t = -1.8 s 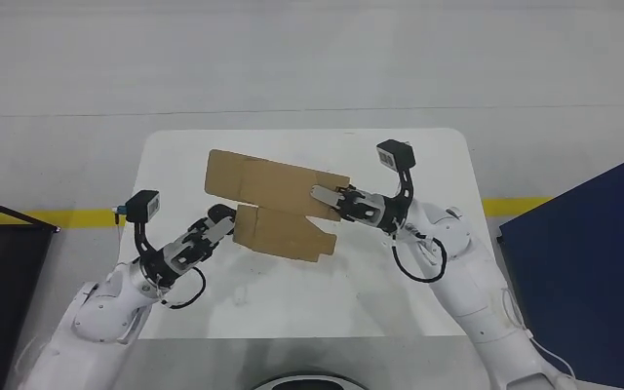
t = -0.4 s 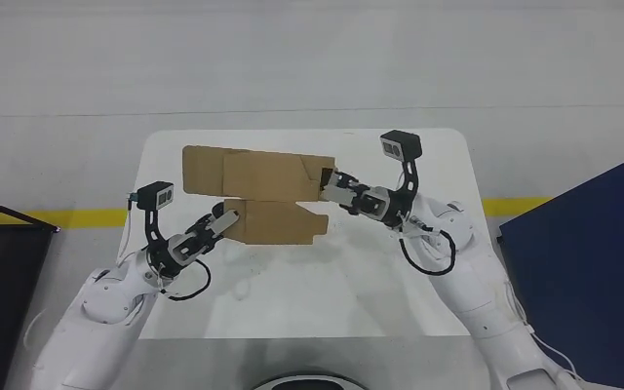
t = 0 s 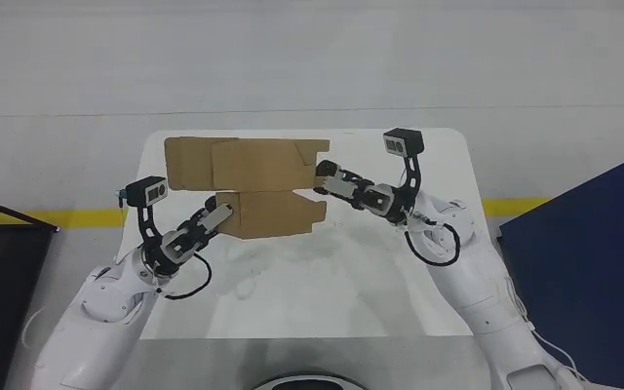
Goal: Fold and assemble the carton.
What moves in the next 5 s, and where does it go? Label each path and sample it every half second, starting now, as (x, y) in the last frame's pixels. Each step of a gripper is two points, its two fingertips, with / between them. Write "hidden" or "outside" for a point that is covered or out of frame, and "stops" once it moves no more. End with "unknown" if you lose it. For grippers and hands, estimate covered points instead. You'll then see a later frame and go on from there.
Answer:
brown cardboard carton: (253, 183) (252, 186) (261, 193) (277, 200) (283, 200) (283, 199) (284, 198) (271, 185) (262, 176) (265, 179) (269, 180)
left gripper: (231, 207)/(226, 203) (230, 210)/(226, 205) (237, 215)/(231, 210) (250, 220)/(244, 214) (256, 219)/(250, 214) (257, 219)/(251, 214) (257, 218)/(252, 214) (244, 204)/(239, 199) (235, 194)/(230, 189) (241, 195)/(237, 191) (249, 193)/(244, 189)
right gripper: (321, 182)/(318, 170) (313, 190)/(314, 176) (312, 191)/(315, 185) (317, 191)/(320, 196) (319, 197)/(322, 200) (328, 194)/(332, 194) (337, 191)/(341, 188) (332, 181)/(330, 183) (334, 168)/(325, 173) (330, 161)/(319, 164) (309, 162)/(300, 167)

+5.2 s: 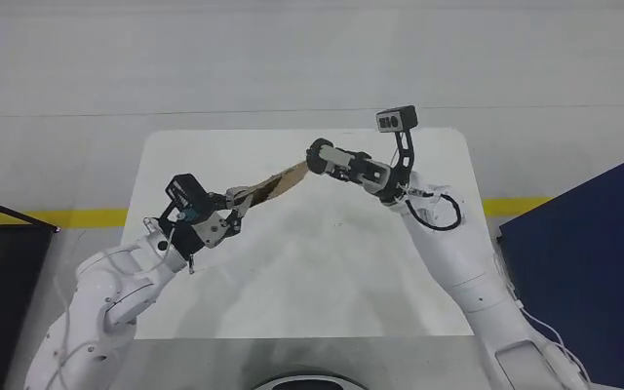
brown cardboard carton: (273, 183) (261, 193) (264, 175) (257, 194) (272, 205) (271, 200) (285, 206) (288, 205) (288, 202) (295, 185) (298, 168)
left gripper: (254, 193)/(250, 188) (231, 190)/(226, 186) (231, 180)/(225, 177) (217, 194)/(210, 191) (230, 202)/(221, 199) (230, 203)/(222, 197) (247, 208)/(238, 203) (252, 208)/(243, 203) (253, 207)/(245, 202) (239, 203)/(227, 186) (244, 245)/(218, 191)
right gripper: (320, 150)/(309, 155) (284, 163)/(281, 170) (304, 157)/(295, 162) (329, 164)/(323, 170) (328, 184)/(319, 182) (329, 182)/(320, 181) (322, 185)/(314, 179) (318, 190)/(313, 185) (316, 197)/(312, 192) (325, 188)/(320, 187) (327, 176)/(322, 179)

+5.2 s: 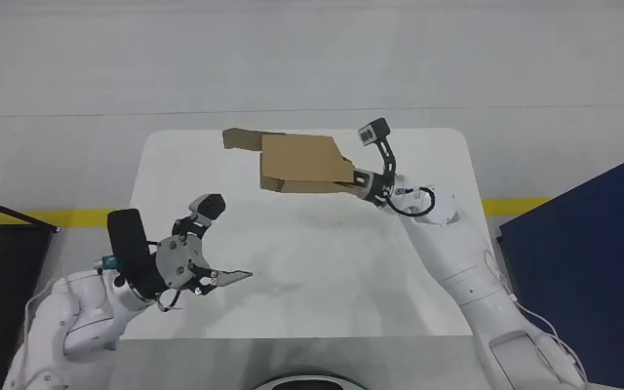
brown cardboard carton: (297, 162) (291, 177) (288, 178) (279, 182) (270, 187) (257, 186) (244, 185) (226, 151) (223, 136) (245, 158) (261, 169)
left gripper: (253, 274)/(218, 200) (277, 228)/(254, 192) (276, 216)/(257, 190) (271, 216)/(254, 194) (272, 217)/(257, 204) (258, 208)/(246, 202) (249, 205)/(237, 200) (216, 160)/(213, 164) (199, 134)/(201, 145) (219, 150)/(216, 162) (233, 157)/(229, 170)
right gripper: (325, 173)/(321, 175) (317, 189)/(313, 190) (314, 191)/(309, 192) (306, 191)/(301, 192) (299, 191)/(294, 193) (308, 178)/(303, 183) (339, 159)/(329, 172) (349, 158)/(335, 174) (373, 142)/(352, 164) (410, 118)/(382, 146) (406, 124)/(385, 151)

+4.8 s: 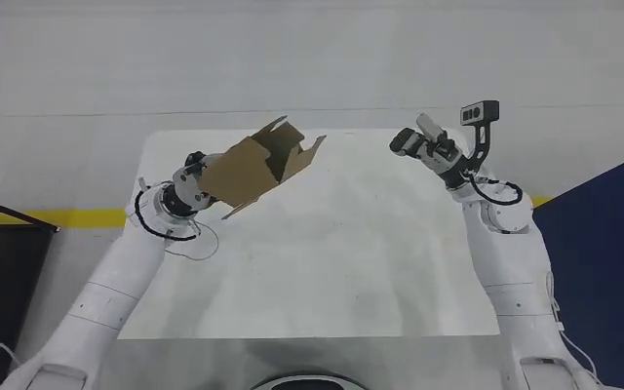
brown cardboard carton: (257, 168) (272, 172) (303, 180) (312, 184) (316, 193) (316, 205) (316, 210) (316, 210) (315, 208) (312, 201) (309, 194)
left gripper: (229, 156)/(226, 169) (245, 159)/(241, 172) (286, 161)/(279, 172) (296, 164)/(289, 175) (300, 175)/(292, 184) (305, 184)/(296, 193) (306, 188)/(297, 196) (306, 188)/(297, 196) (305, 187)/(296, 195) (300, 181)/(292, 190) (295, 175)/(287, 185)
right gripper: (419, 116)/(392, 144) (385, 137)/(373, 161) (360, 161)/(356, 175) (365, 173)/(357, 186) (359, 184)/(355, 191) (350, 199)/(353, 196) (351, 204)/(355, 200) (351, 204)/(355, 200) (352, 204)/(356, 199) (355, 205)/(360, 196) (359, 207)/(364, 192)

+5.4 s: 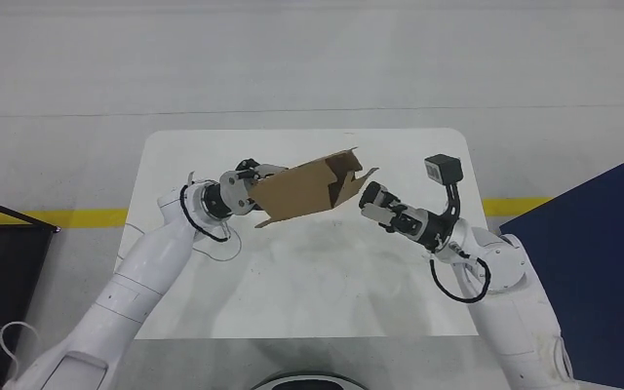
brown cardboard carton: (307, 188) (311, 192) (315, 195) (318, 197) (318, 196) (318, 196) (318, 196) (318, 187) (316, 181) (316, 202) (317, 209)
left gripper: (292, 170)/(284, 180) (296, 175)/(287, 185) (300, 181)/(291, 189) (302, 184)/(293, 192) (302, 184)/(293, 192) (302, 183)/(293, 191) (302, 183)/(293, 191) (303, 171)/(295, 181) (298, 167)/(292, 178) (303, 177)/(295, 187) (312, 175)/(303, 184)
right gripper: (362, 208)/(368, 189) (358, 206)/(365, 190) (354, 204)/(363, 191) (352, 203)/(362, 192) (354, 203)/(363, 192) (355, 203)/(365, 192) (355, 203)/(365, 192) (374, 196)/(372, 183) (397, 175)/(388, 196) (357, 204)/(354, 211) (356, 209)/(354, 218)

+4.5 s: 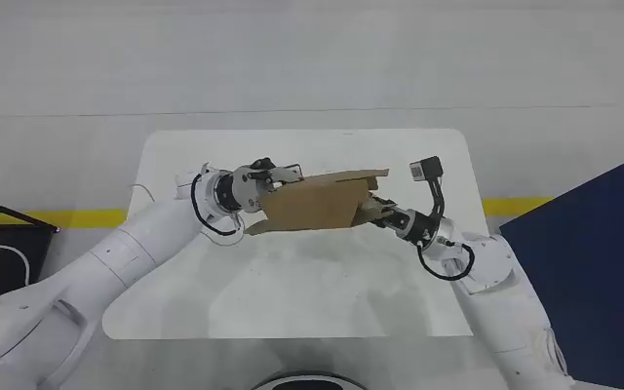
brown cardboard carton: (316, 202) (317, 209) (312, 199) (313, 194) (314, 188) (311, 188) (306, 191) (307, 195) (306, 198) (305, 197) (301, 189)
left gripper: (303, 177)/(295, 187) (312, 175)/(303, 184) (304, 166)/(297, 175) (305, 163)/(298, 173) (307, 159)/(299, 170) (300, 160)/(292, 171) (294, 164)/(287, 175) (299, 167)/(291, 178) (302, 168)/(293, 179) (300, 167)/(292, 178) (295, 160)/(288, 172)
right gripper: (357, 204)/(354, 211) (356, 209)/(354, 218) (355, 197)/(354, 207) (353, 194)/(351, 204) (351, 190)/(349, 202) (355, 182)/(353, 195) (358, 177)/(357, 191) (354, 180)/(353, 194) (354, 180)/(351, 194) (359, 178)/(353, 192) (354, 198)/(358, 186)

